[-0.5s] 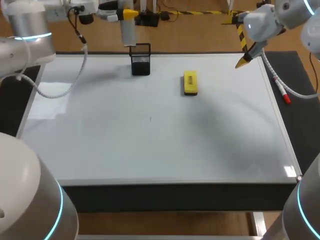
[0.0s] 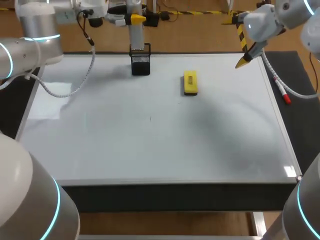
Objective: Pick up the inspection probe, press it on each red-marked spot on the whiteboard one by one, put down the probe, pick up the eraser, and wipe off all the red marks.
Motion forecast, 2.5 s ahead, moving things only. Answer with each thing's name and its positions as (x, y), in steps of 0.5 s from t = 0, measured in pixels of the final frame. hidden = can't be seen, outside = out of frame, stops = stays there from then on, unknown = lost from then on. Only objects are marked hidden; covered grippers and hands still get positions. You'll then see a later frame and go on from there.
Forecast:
gray cylindrical inspection probe: (135, 25) (137, 32) (138, 38) (139, 44) stops
robot's left gripper: (142, 11) (144, 17) (144, 26) (145, 33) (145, 34) (134, 30)

